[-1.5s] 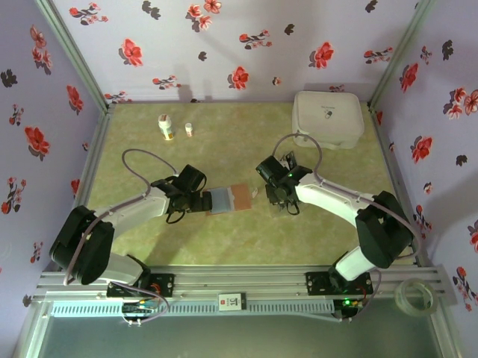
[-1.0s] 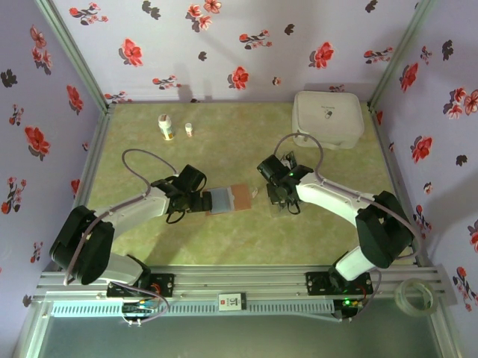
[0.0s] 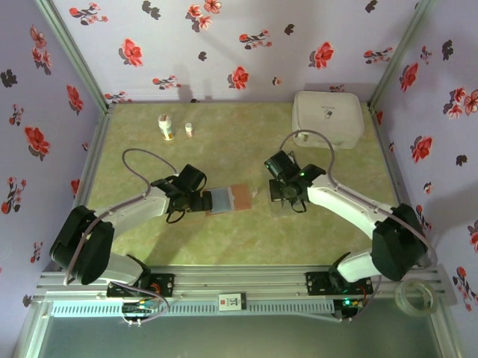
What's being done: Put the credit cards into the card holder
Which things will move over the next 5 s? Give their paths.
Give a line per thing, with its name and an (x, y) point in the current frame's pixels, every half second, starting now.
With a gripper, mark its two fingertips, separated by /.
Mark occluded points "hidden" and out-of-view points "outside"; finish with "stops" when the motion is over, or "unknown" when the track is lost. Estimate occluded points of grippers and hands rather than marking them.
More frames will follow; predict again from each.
black credit card: (282, 196) (266, 193) (251, 190) (239, 188) (237, 189) (234, 191) (231, 192) (230, 193) (229, 194) (229, 197) (230, 199)
robot's right gripper: (282, 190)/(282, 190) (262, 182)/(262, 182) (248, 185)/(248, 185) (245, 185)/(245, 185) (242, 186)/(242, 186) (238, 189)/(238, 189) (237, 190)/(237, 190) (235, 190)/(235, 190) (235, 191)/(235, 191) (236, 195)/(236, 195) (236, 197)/(236, 197)

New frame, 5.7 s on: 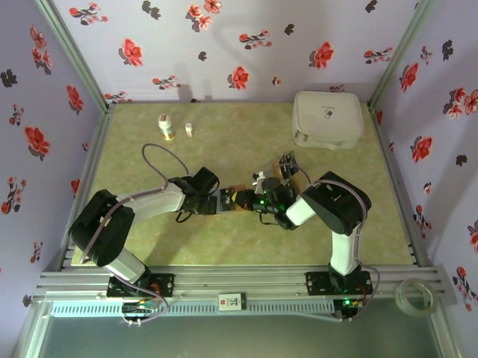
black credit card: (228, 199) (227, 199) (228, 198) (228, 198) (227, 198) (227, 198) (227, 198) (227, 199) (225, 200) (223, 201) (218, 203)
robot's left gripper: (183, 205)/(209, 206) (183, 205)/(209, 206) (179, 202)/(205, 201) (174, 205)/(199, 202) stops
robot's right gripper: (234, 197)/(234, 197) (230, 196)/(232, 197) (225, 193)/(233, 195) (222, 189)/(235, 191) (234, 184)/(239, 184) (240, 189)/(240, 189) (242, 190)/(242, 190) (240, 191)/(240, 191) (236, 192)/(236, 192) (231, 197)/(231, 197) (222, 199)/(222, 199)

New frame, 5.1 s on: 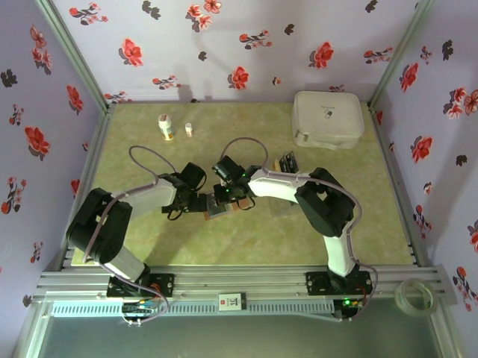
black credit card: (217, 204) (215, 204) (215, 204) (214, 204) (213, 204) (213, 205) (212, 206) (212, 206) (213, 206) (211, 207) (208, 209)
robot's left gripper: (173, 207)/(199, 205) (167, 206)/(193, 203) (167, 208)/(193, 204) (168, 207)/(194, 204) (168, 208)/(194, 204) (167, 207)/(193, 204) (160, 203)/(186, 197) (163, 203)/(189, 197) (171, 200)/(196, 193) (173, 201)/(198, 194) (181, 204)/(204, 197)
robot's right gripper: (221, 198)/(221, 198) (228, 192)/(229, 192) (227, 193)/(227, 193) (221, 191)/(221, 191) (217, 196)/(217, 196) (216, 196)/(216, 196) (223, 188)/(223, 188) (231, 186)/(239, 186) (242, 184)/(254, 184) (247, 188)/(247, 188) (246, 199)/(246, 199)

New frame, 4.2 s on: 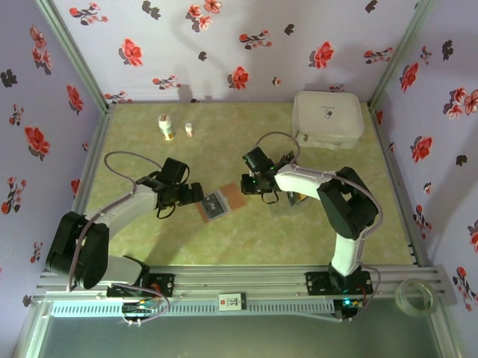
brown card holder: (221, 202) (218, 204) (215, 206) (214, 208) (212, 208) (214, 208) (218, 206) (221, 204) (222, 204) (220, 203) (216, 202)
black credit card: (213, 206) (210, 208) (207, 210) (205, 211) (203, 212) (207, 211) hidden hidden hidden hidden hidden
robot's left gripper: (172, 201)/(197, 194) (177, 202)/(201, 195) (183, 203)/(206, 196) (187, 206)/(209, 200) (188, 206)/(210, 199) (192, 204)/(214, 198) (200, 191)/(222, 185) (215, 190)/(237, 185) (212, 198)/(234, 191) (206, 195)/(229, 189) (179, 181)/(202, 173)
robot's right gripper: (246, 188)/(250, 188) (249, 192)/(249, 192) (245, 199)/(245, 199) (244, 199)/(244, 199) (243, 200)/(243, 200) (242, 201)/(242, 201) (241, 200)/(241, 200) (240, 195)/(243, 195) (244, 187)/(252, 188) (247, 184)/(256, 186) (227, 194)/(231, 194)

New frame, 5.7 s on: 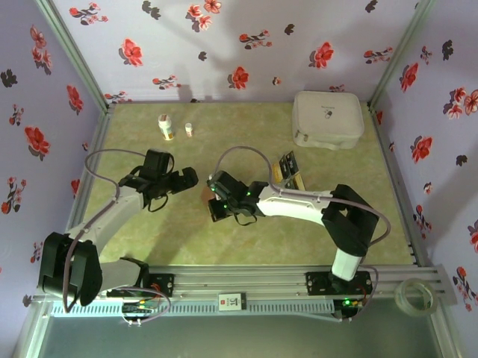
robot's left gripper: (169, 187)/(192, 178) (168, 188)/(192, 180) (169, 191)/(194, 184) (176, 197)/(200, 192) (186, 196)/(210, 194) stops
robot's right gripper: (214, 209)/(214, 209) (224, 203)/(224, 203) (224, 206)/(224, 206) (224, 205)/(224, 205) (223, 205)/(223, 205) (224, 205)/(224, 205) (233, 187)/(242, 186) (233, 185)/(240, 185) stops

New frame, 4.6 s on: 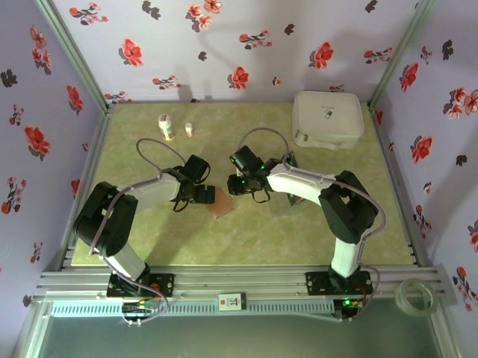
robot's right gripper: (233, 188)/(240, 187) (234, 188)/(238, 188) (235, 189)/(237, 188) (232, 189)/(238, 189) (230, 187)/(236, 186) (231, 187)/(235, 187) (232, 187)/(234, 187) (233, 189)/(234, 188) (231, 189)/(231, 189) (222, 195)/(222, 195) (220, 197)/(220, 197)

